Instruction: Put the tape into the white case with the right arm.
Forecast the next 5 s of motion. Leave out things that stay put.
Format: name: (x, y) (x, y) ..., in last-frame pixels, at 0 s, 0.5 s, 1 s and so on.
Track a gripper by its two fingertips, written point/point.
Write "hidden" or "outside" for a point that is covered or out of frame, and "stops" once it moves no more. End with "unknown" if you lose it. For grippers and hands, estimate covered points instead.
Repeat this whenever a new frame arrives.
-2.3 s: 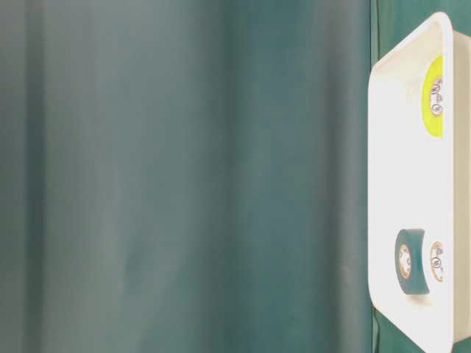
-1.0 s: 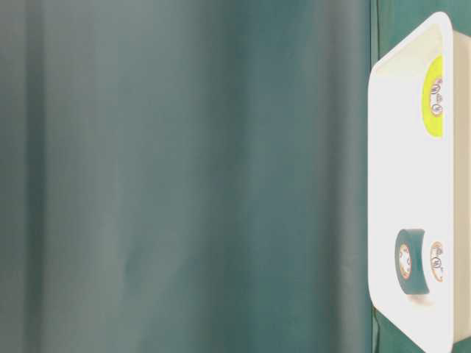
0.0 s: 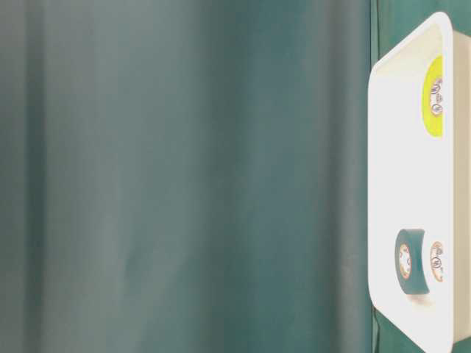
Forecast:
red tape roll: hidden hidden hidden hidden hidden hidden hidden hidden hidden (388, 104) (369, 105)
robot's right gripper: outside outside outside outside outside outside outside outside (461, 73)/(453, 76) (371, 108)/(367, 107) (358, 108)/(355, 106)

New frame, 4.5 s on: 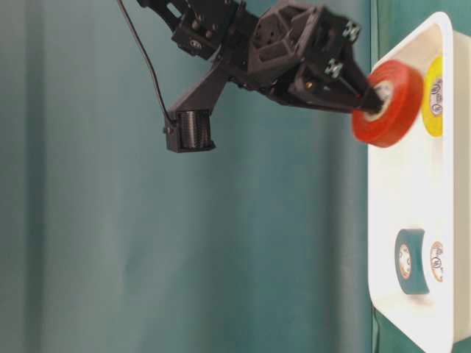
red tape roll: (388, 104) (369, 105) (390, 112) (411, 118) (411, 118) (411, 118) (411, 118) (411, 118) (411, 118) (411, 118) hidden
robot's right gripper: (372, 107)/(368, 107) (358, 108)/(355, 106) (372, 110)/(352, 100) (375, 28)/(355, 25) outside outside outside outside outside outside outside

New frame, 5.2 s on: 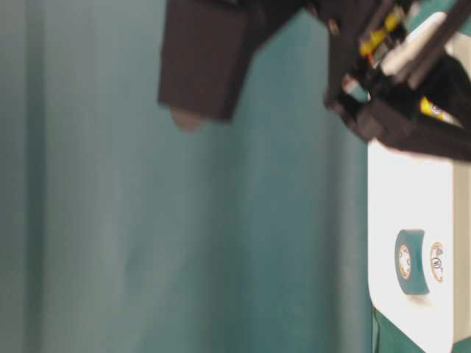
blue tape roll: hidden hidden hidden hidden hidden hidden (467, 212) (394, 199) (360, 179) (359, 182) (382, 185)
robot's right gripper: outside outside outside outside outside outside outside (413, 202)/(406, 201) (363, 186)/(359, 183) (370, 198)/(367, 195) (381, 202)/(359, 187)

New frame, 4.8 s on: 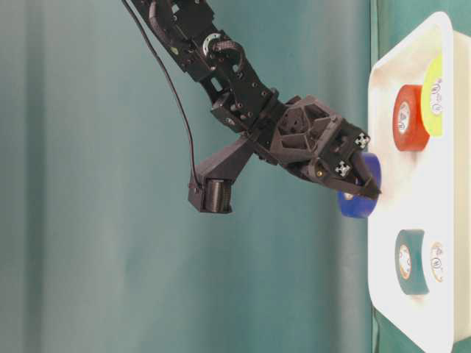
blue tape roll: (360, 185) (405, 185) (411, 185) stops
robot's right gripper: (371, 195)/(367, 193) (389, 185)/(364, 172) (375, 53)/(350, 52) outside outside outside outside outside/(435, 42) outside outside outside

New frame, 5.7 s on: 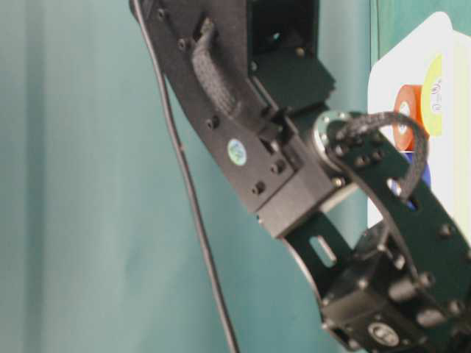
black tape roll: hidden hidden hidden hidden hidden (399, 352) (391, 309) (391, 221) (398, 178) (403, 180) (428, 184)
robot's right gripper: outside outside outside outside outside outside (385, 348)/(382, 342) (376, 218)/(373, 214) (383, 169)/(380, 166) (389, 179)/(386, 176) (398, 191)/(377, 166)

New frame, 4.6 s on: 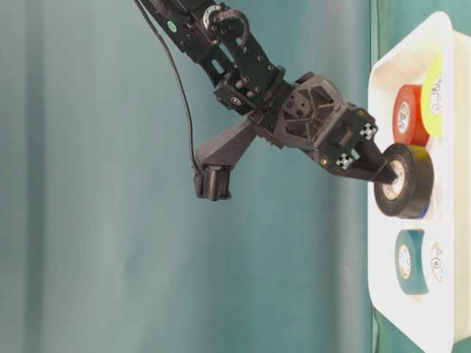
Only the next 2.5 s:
black tape roll: (404, 181) (433, 185) stops
robot's right gripper: (389, 179)/(385, 175) (397, 192)/(376, 166) (376, 128)/(357, 111) (368, 36)/(349, 30) outside outside

